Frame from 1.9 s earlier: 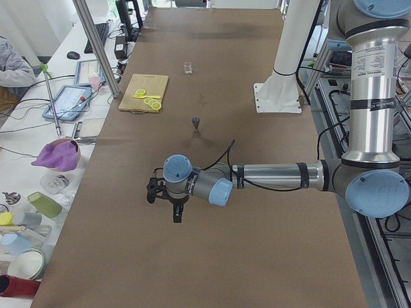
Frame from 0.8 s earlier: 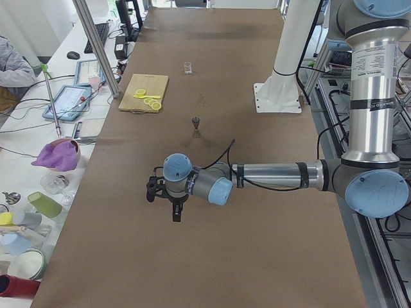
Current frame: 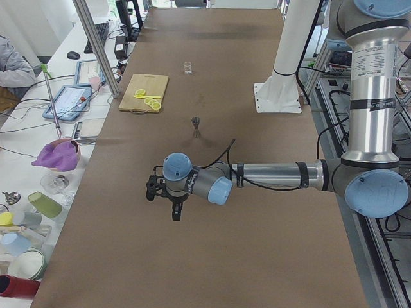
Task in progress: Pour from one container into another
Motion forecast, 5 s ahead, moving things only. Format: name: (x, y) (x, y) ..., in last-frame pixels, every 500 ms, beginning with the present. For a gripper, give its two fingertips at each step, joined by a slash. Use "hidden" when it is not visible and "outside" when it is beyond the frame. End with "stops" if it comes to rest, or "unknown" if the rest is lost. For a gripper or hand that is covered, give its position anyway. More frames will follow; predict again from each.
robot's left gripper: (177, 216)/(180, 195) (177, 215)/(179, 194) (178, 218)/(180, 196) (176, 216)/(179, 195) (181, 190)/(187, 173) (193, 174)/(201, 159) (193, 161)/(203, 148) (196, 153)/(208, 140) (197, 147)/(210, 135) (199, 152)/(211, 141) (195, 145)/(209, 135)
robot's right gripper: (205, 6)/(205, 1) (204, 6)/(204, 1) (203, 5)/(202, 0) (195, 5)/(194, 0) (184, 10)/(181, 4) (179, 19)/(174, 12) (179, 23)/(173, 17) (182, 31)/(174, 27) (184, 41)/(174, 38) (188, 50)/(177, 47) (195, 59)/(183, 57)

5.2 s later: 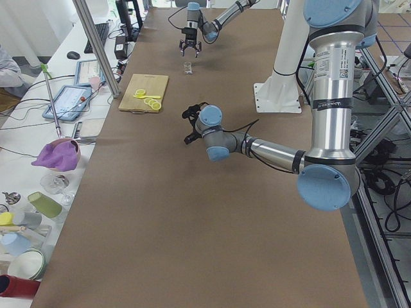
small clear glass cup: (187, 68) (187, 68) (187, 68) (187, 68) (187, 68) (187, 68) (187, 68) (187, 68) (188, 68) (188, 66) (185, 60)
robot's left gripper: (190, 142)/(204, 133) (193, 140)/(207, 133) (209, 139)/(220, 131) (223, 138)/(231, 128) (225, 139)/(231, 129) (221, 143)/(225, 134) (214, 143)/(217, 133) (206, 142)/(207, 132) (201, 139)/(202, 129) (194, 136)/(195, 126) (191, 133)/(191, 125)
robot's right gripper: (196, 60)/(184, 59) (197, 64)/(185, 62) (195, 66)/(183, 64) (194, 68)/(182, 66) (195, 69)/(183, 68) (196, 70)/(183, 68) (195, 72)/(182, 70) (194, 73)/(183, 71) (193, 73)/(184, 72) (192, 73)/(185, 73) (188, 68)/(182, 67)

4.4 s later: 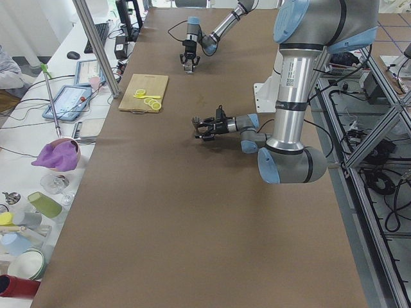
small clear glass cup: (189, 67) (185, 61) (182, 54) (179, 51) (178, 50) (177, 50) (176, 49) (176, 49) (178, 50) (182, 53) (188, 56)
steel double jigger: (196, 127) (196, 127) (196, 127) (195, 124) (194, 118) (192, 108) (190, 96) (188, 85) (188, 84) (187, 82) (187, 80)
robot's left gripper: (195, 137)/(196, 127) (191, 134)/(192, 125) (190, 133)/(191, 125) (190, 131)/(190, 128) (189, 126)/(190, 123) (185, 109)/(185, 107) (182, 94)/(183, 92) (182, 89)/(184, 88) (182, 87)/(184, 85) stops
robot's right gripper: (192, 74)/(186, 73) (189, 70)/(183, 69) (184, 61)/(177, 60) (180, 53)/(173, 52) (183, 56)/(176, 55) (181, 57)/(174, 56) (184, 61)/(177, 61) (180, 56)/(172, 55) (182, 57)/(174, 56) (185, 60)/(177, 60) (193, 63)/(185, 62)

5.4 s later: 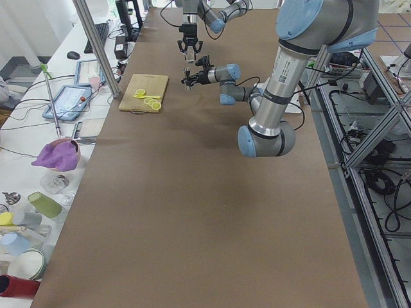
small clear glass cup: (190, 56) (193, 55) (196, 53) (197, 52) (198, 51) (199, 50) (200, 51) (201, 52) (201, 50) (199, 51) (197, 53)
steel double jigger: (187, 79) (187, 77) (188, 76) (190, 75) (192, 74) (194, 73) (196, 72) (197, 72) (197, 74) stops
robot's left gripper: (181, 83)/(183, 82) (181, 79)/(182, 77) (181, 81)/(183, 79) (184, 78)/(185, 77) (187, 76)/(189, 75) (188, 77)/(190, 75) (189, 75)/(191, 74) (191, 75)/(192, 74) (192, 77)/(193, 76) stops
robot's right gripper: (195, 63)/(187, 63) (198, 61)/(191, 61) (201, 61)/(193, 61) (203, 57)/(195, 57) (203, 56)/(195, 56) (203, 57)/(195, 58) (205, 59)/(197, 60) (206, 59)/(198, 59) (205, 57)/(197, 57) (203, 59)/(195, 59) (201, 61)/(193, 61)

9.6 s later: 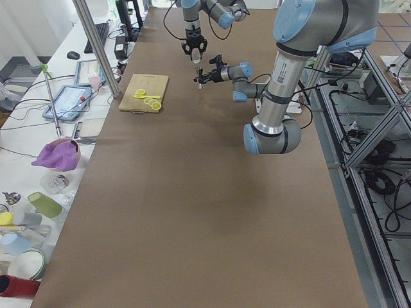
small clear glass cup: (196, 56) (197, 56) (197, 56) (198, 57) (198, 57) (197, 57) (197, 57) (196, 56) (195, 54) (196, 50) (196, 45)
robot's right gripper: (200, 61)/(193, 62) (200, 60)/(193, 62) (201, 60)/(194, 62) (202, 60)/(194, 62) (201, 61)/(194, 63) (201, 61)/(193, 63) (201, 60)/(194, 63) (200, 62)/(193, 64) (199, 59)/(191, 60) (199, 52)/(192, 53) (199, 50)/(192, 51)

